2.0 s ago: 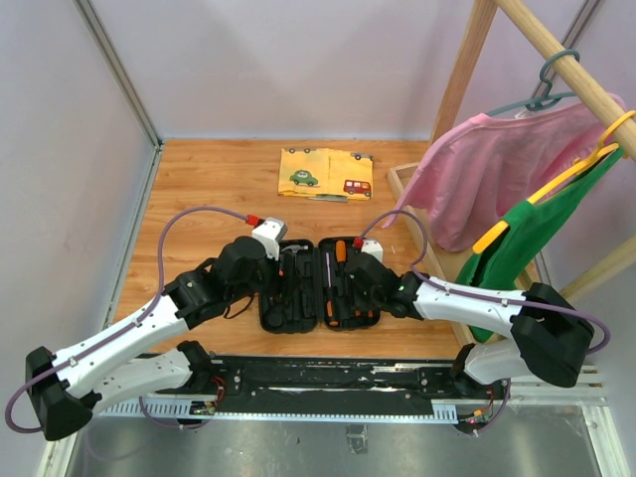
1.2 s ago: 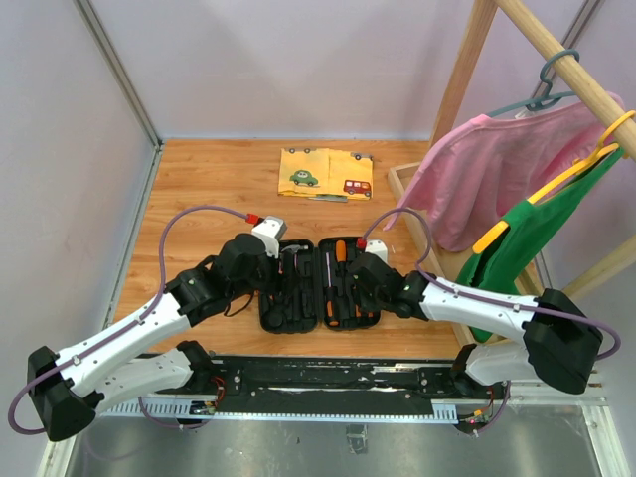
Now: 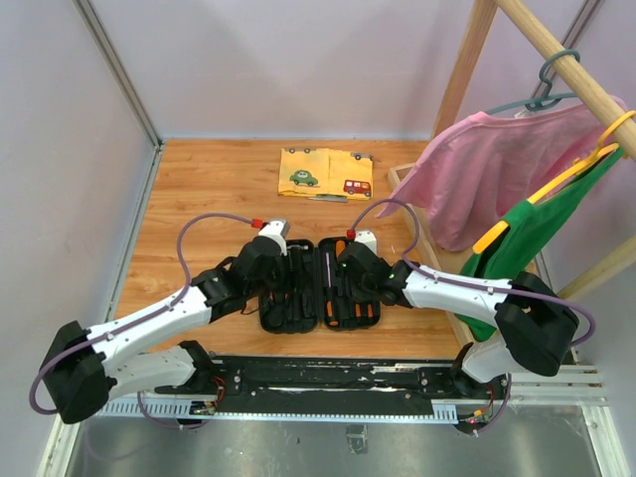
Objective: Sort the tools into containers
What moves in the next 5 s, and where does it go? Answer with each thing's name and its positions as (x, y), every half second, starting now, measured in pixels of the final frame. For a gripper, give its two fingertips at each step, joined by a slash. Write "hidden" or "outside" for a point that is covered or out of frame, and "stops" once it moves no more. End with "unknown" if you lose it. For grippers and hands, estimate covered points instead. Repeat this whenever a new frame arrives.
small orange and black screwdriver: (357, 299) (357, 299) (357, 299) (357, 299) (357, 299) (356, 302) (354, 309) stops
robot's left gripper: (292, 274)/(311, 276) (297, 277)/(316, 278) (297, 279)/(316, 279) (297, 282)/(316, 282) stops
robot's right gripper: (352, 290)/(357, 289) (354, 294)/(358, 293) (358, 301)/(362, 300) (353, 283)/(359, 282) (353, 286)/(358, 285) (353, 290)/(356, 289) (354, 298)/(357, 297) (355, 303)/(358, 302) (355, 301)/(364, 299) (354, 304)/(362, 303) (352, 303)/(356, 302)

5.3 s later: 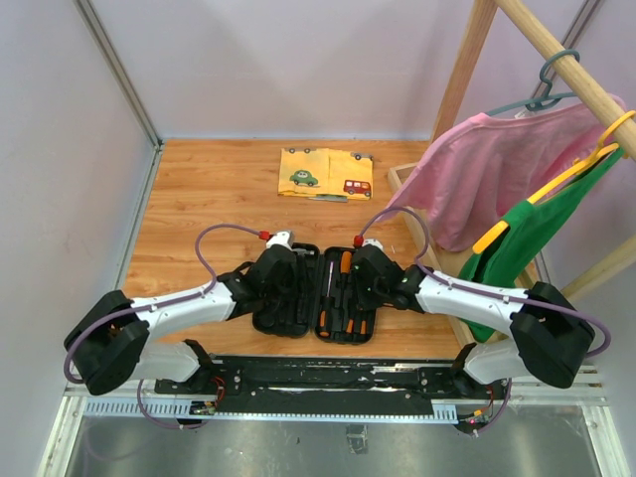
robot's left gripper: (295, 286)/(313, 285) (290, 283)/(308, 282) (302, 296)/(320, 298) (315, 303)/(332, 305) (315, 300)/(331, 302) (311, 303)/(328, 305) (310, 303)/(327, 305) (304, 305)/(321, 307) (302, 304)/(319, 306) (299, 301)/(315, 301) (289, 301)/(308, 302)

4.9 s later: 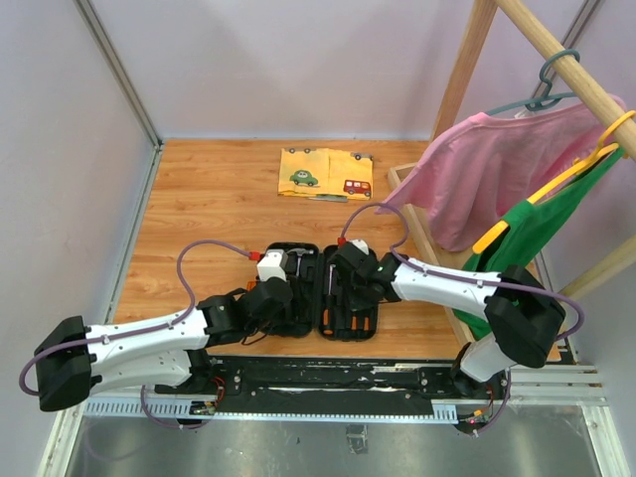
black tool case: (319, 291) (327, 288) (333, 286) stops
small orange and black screwdriver: (355, 310) (363, 302) (370, 296) stops
robot's left gripper: (290, 301)/(308, 302) (285, 301)/(304, 301) (277, 280)/(300, 280) (252, 266)/(274, 262) (251, 271)/(272, 269) (253, 266)/(274, 265) stops
robot's right gripper: (356, 305)/(357, 305) (362, 290)/(368, 288) (366, 283)/(384, 275) (352, 244)/(371, 232) (325, 202)/(339, 190) (324, 201)/(337, 189) (327, 204)/(338, 193) (328, 207)/(339, 196) (331, 210)/(343, 198) (331, 208)/(342, 197) (332, 213)/(342, 203)

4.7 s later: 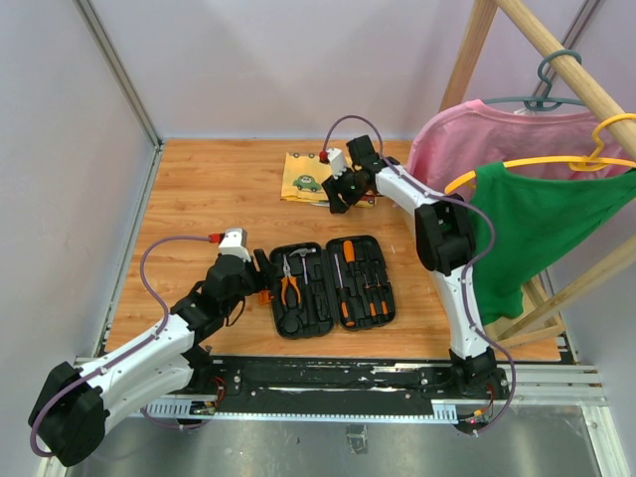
silver and orange utility knife: (331, 205) (331, 205) (331, 206) (331, 208) (332, 210) (334, 219) (336, 247) (328, 269) (324, 282) (322, 286) (318, 287)
robot's right gripper: (332, 211)/(343, 200) (332, 214)/(342, 204) (333, 216)/(341, 209) (337, 214)/(339, 212) (336, 213)/(337, 211) (344, 226)/(345, 224) (342, 260)/(345, 259) (326, 282)/(329, 282) (325, 292)/(329, 292) (325, 297)/(328, 297) (320, 297)/(323, 297)

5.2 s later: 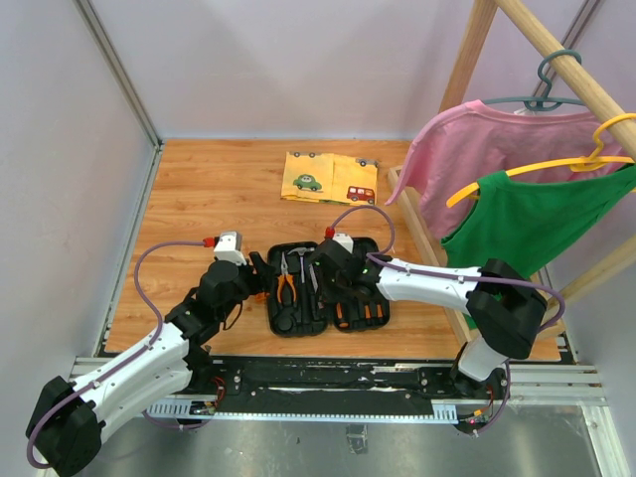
robot's right gripper: (317, 297)/(324, 297) (317, 297)/(325, 296) (313, 289)/(319, 288) (312, 292)/(319, 290) (310, 292)/(317, 291) (306, 293)/(313, 291) (311, 283)/(315, 282) (314, 286)/(316, 285) stops

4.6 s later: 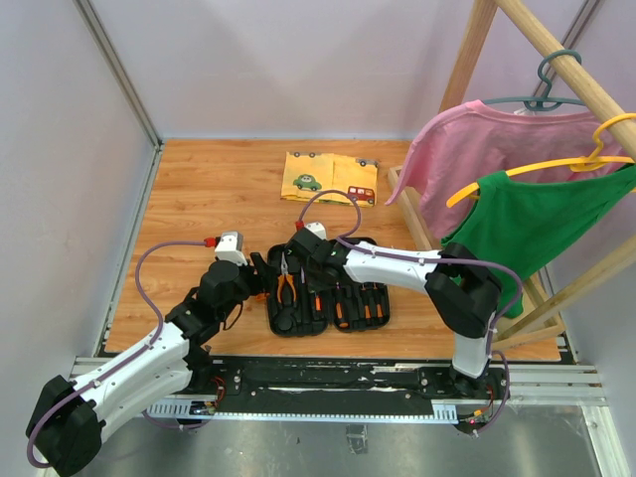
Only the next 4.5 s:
black tool case: (328, 286) (328, 286) (328, 286) (328, 286) (328, 286) (328, 286) (341, 283) stops
silver and orange utility knife: (317, 288) (317, 288) (317, 288) (317, 288) (317, 288) (317, 288) (330, 285) stops
small orange and black screwdriver: (365, 299) (365, 299) (365, 299) (365, 299) (365, 299) (365, 299) (378, 294) stops
robot's left gripper: (254, 267)/(275, 267) (254, 267)/(275, 267) (254, 267)/(275, 267) (251, 271)/(272, 269) (254, 283)/(277, 277) (267, 292)/(288, 287) (284, 291)/(296, 289) (278, 290)/(289, 287) (280, 291)/(283, 290) (277, 290)/(279, 289)
robot's right gripper: (315, 287)/(316, 287) (314, 287)/(315, 287) (308, 273)/(317, 268) (356, 288)/(377, 280) (380, 283)/(402, 281) (382, 282)/(403, 282) (385, 274)/(403, 277) (386, 271)/(402, 275) stops

